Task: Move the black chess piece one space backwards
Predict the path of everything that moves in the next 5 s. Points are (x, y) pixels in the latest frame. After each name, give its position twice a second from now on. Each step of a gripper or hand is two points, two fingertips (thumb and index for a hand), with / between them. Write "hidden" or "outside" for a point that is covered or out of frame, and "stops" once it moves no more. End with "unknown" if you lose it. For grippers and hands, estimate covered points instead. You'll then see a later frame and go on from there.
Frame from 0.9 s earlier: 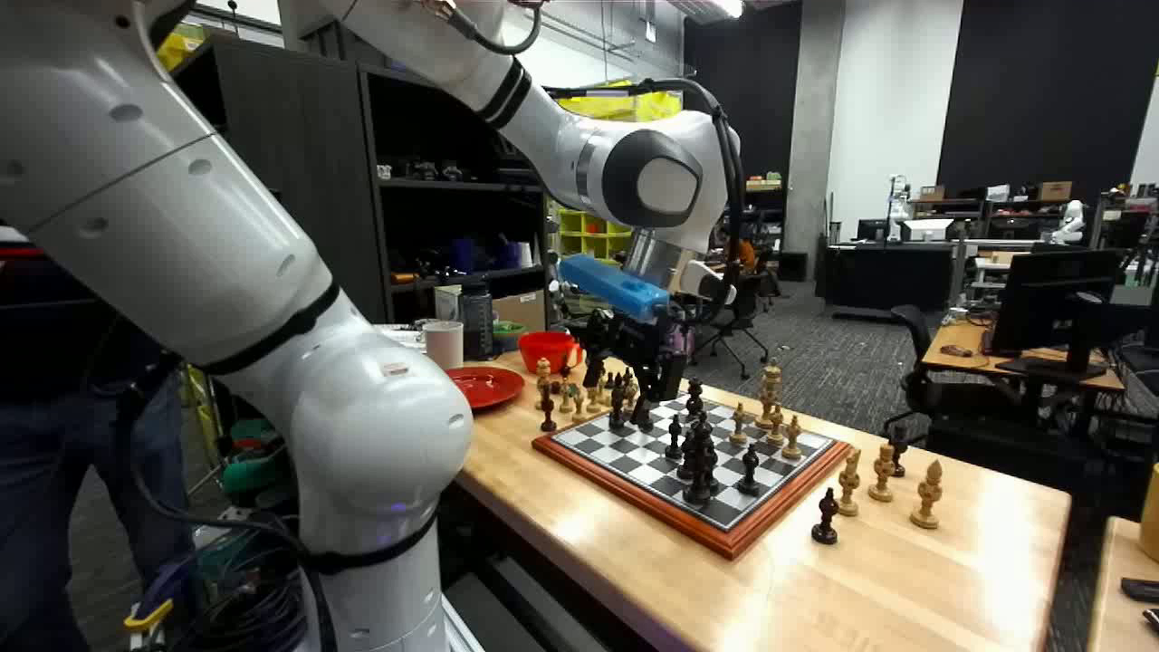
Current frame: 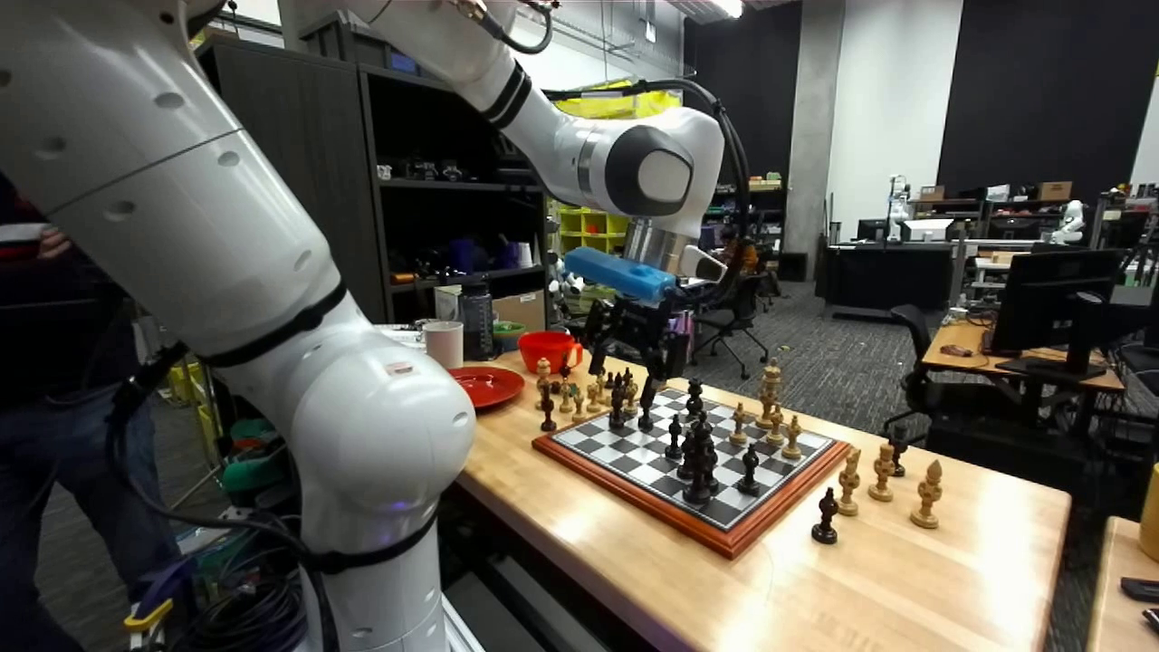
human hand: (43, 230)/(38, 244) outside outside outside (60, 223)/(40, 235) (65, 223)/(47, 235) outside outside outside (54, 206)/(40, 226) (53, 203)/(38, 225)
gripper: (644, 405)/(596, 378) (664, 379)/(617, 362) (691, 377)/(647, 365) (699, 392)/(656, 381) (689, 400)/(647, 388) (678, 400)/(638, 387) (672, 401)/(632, 387) (671, 405)/(632, 391) (670, 408)/(638, 396) (658, 406)/(648, 402) (652, 402)/(645, 399)

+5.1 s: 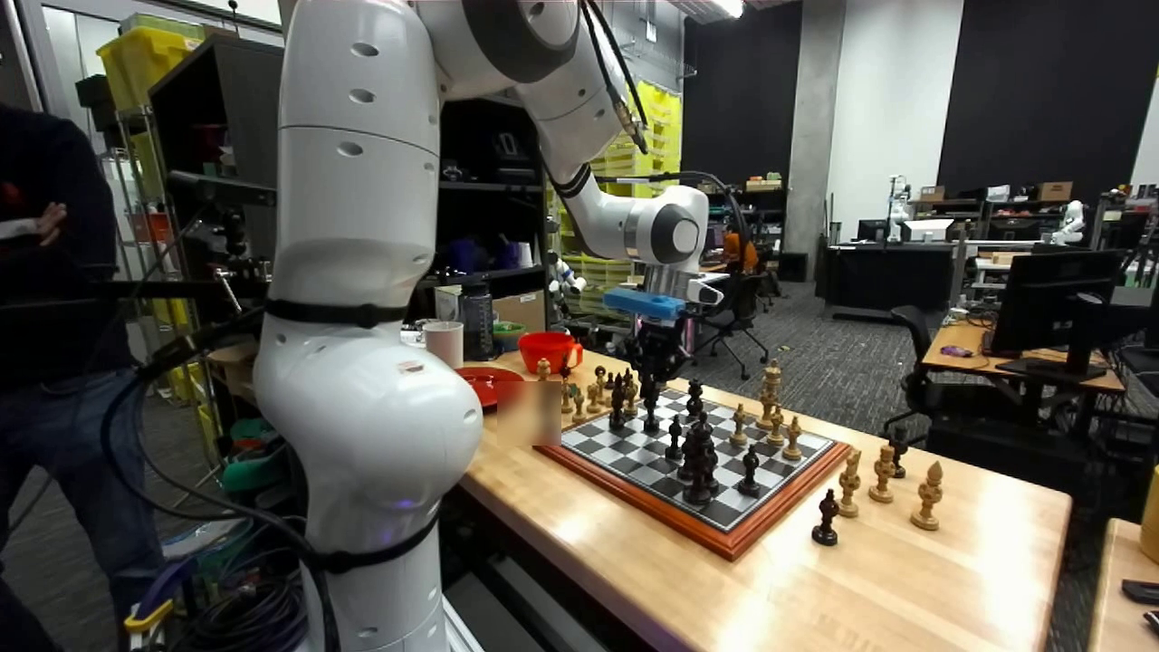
human hand: (53, 203)/(38, 225) outside outside outside outside (87, 210)/(71, 226) outside outside outside (16, 217)/(2, 232) (56, 216)/(40, 232)
gripper: (652, 401)/(644, 398) (653, 397)/(646, 394) (655, 393)/(648, 390) (657, 394)/(649, 391) (659, 390)/(651, 388) (655, 389)/(648, 387) (654, 389)/(647, 386) (653, 391)/(646, 388) (656, 394)/(645, 390) (673, 391)/(642, 379) (684, 369)/(650, 357)

